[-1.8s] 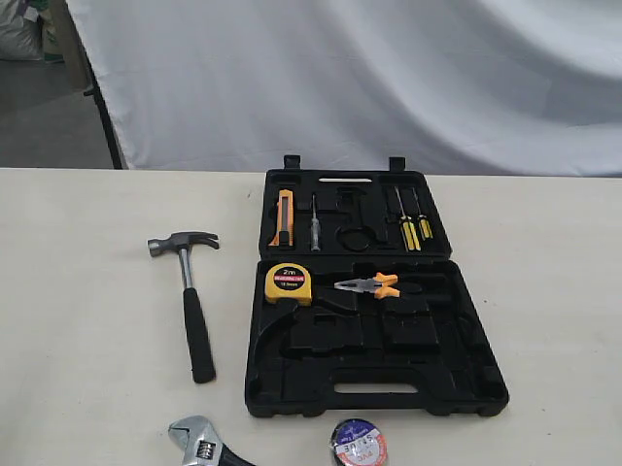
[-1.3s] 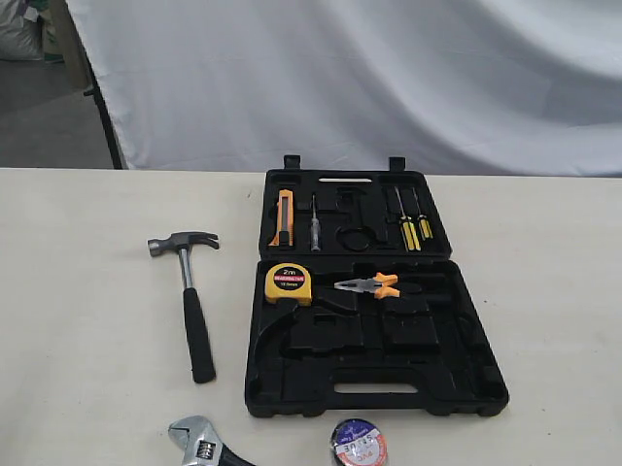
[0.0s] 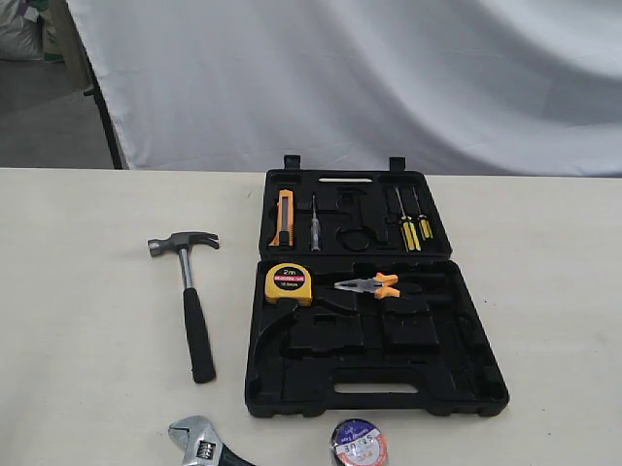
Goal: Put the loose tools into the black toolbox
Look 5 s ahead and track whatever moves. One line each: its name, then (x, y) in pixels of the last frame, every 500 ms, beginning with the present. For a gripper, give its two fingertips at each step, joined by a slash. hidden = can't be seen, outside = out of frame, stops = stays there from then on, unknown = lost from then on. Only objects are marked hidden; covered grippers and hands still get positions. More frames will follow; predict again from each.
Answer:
claw hammer with black handle: (191, 302) (191, 302) (191, 302) (191, 302) (191, 302) (191, 302) (191, 302) (191, 302) (191, 302) (180, 296) (145, 281)
robot's right gripper: outside outside outside outside (619, 331)/(619, 331) (502, 308)/(502, 308) (430, 252)/(430, 252) (211, 302)/(270, 282) (142, 297)/(192, 262) (162, 285)/(174, 276) (112, 292)/(124, 285)

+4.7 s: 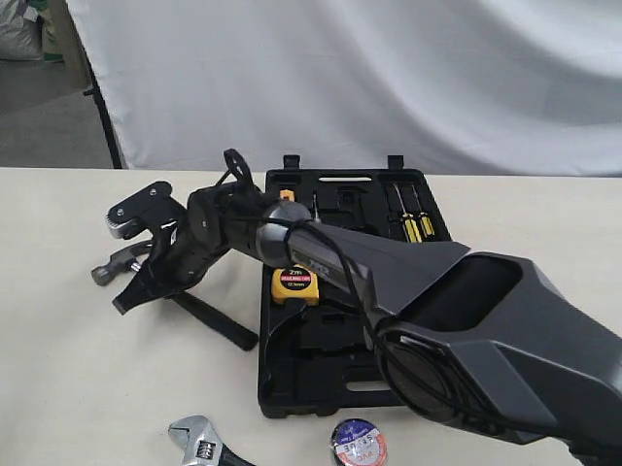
claw hammer with black handle: (175, 294) (150, 270) (257, 216) (338, 271) (368, 339) (377, 326) (377, 332) (377, 333) (377, 339) stops
robot's right gripper: (149, 293)/(160, 284) (112, 251)/(125, 243) (223, 209)/(232, 204) (357, 256)/(357, 246) (331, 369)/(325, 354) (346, 343)/(342, 329) (346, 345)/(344, 332) (347, 347)/(344, 334) (344, 326)/(344, 267) (349, 324)/(353, 292) (369, 339)/(369, 338)

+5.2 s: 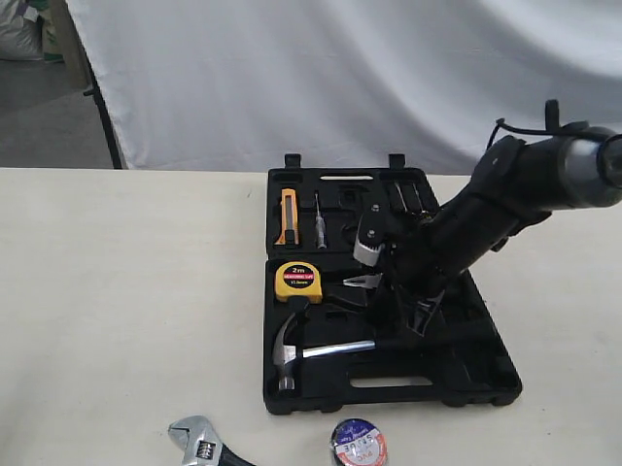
robot's right gripper: (371, 323)/(371, 323) (358, 308)/(358, 307) (360, 369)/(360, 369) (359, 362)/(359, 362) (369, 335)/(369, 335) (366, 339)/(366, 339) (365, 332)/(365, 332) (356, 332)/(356, 332) (346, 335)/(346, 335) (355, 362)/(355, 362) (352, 322)/(352, 322)

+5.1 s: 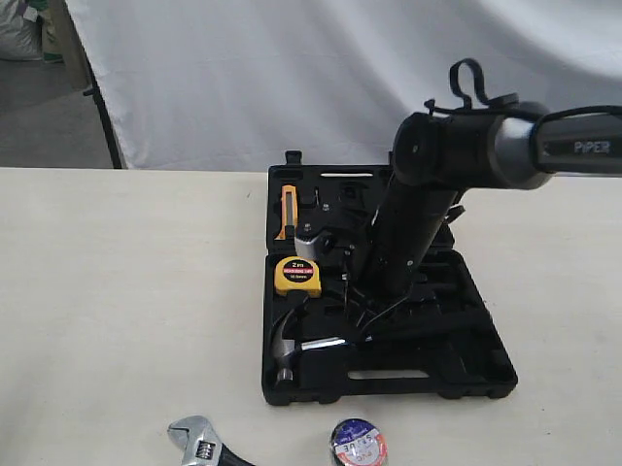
claw hammer with black handle: (374, 336) (373, 343) (373, 343) (373, 344) (373, 344) (373, 344) (360, 343) (338, 342) (330, 342) stops
open black toolbox: (379, 286) (379, 286) (379, 286) (379, 286) (379, 286) (379, 286) (366, 287) (344, 287) (337, 287) stops
robot's right gripper: (354, 337)/(354, 337) (355, 358)/(355, 358) (342, 352)/(342, 352) (341, 351)/(341, 351) (337, 281)/(337, 281) (431, 269)/(431, 269) (479, 296)/(479, 296) (452, 302)/(452, 302) (386, 261)/(386, 261) (312, 385)/(358, 336) (324, 459)/(372, 407)

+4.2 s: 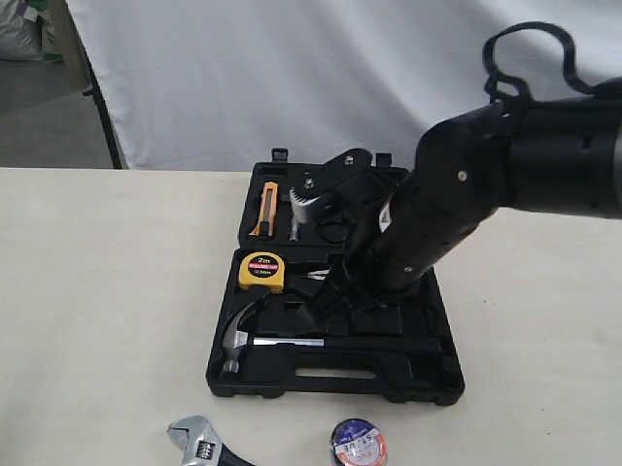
robot's right gripper: (345, 297)/(357, 288) (319, 439)/(364, 383) outside/(375, 418) (331, 463)/(370, 421) (313, 396)/(352, 352) (302, 261)/(341, 223) (336, 167)/(374, 149) (324, 206)/(355, 191) (316, 214)/(348, 202) (318, 219)/(350, 208) (316, 221)/(348, 209)

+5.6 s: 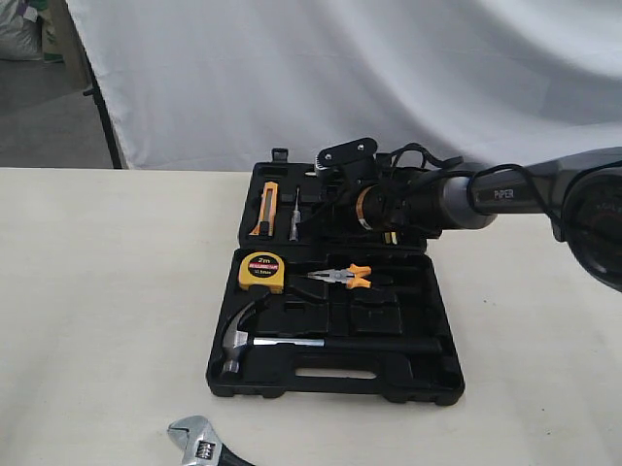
robot's right gripper: (314, 222)/(354, 209) (322, 196)/(362, 184) (345, 202)/(345, 202) (342, 207)/(343, 207) (341, 199)/(341, 199) (330, 219)/(330, 219) (348, 194)/(349, 194) (341, 213)/(341, 213) (334, 230)/(334, 230) (336, 216)/(337, 216) (318, 233)/(318, 233)

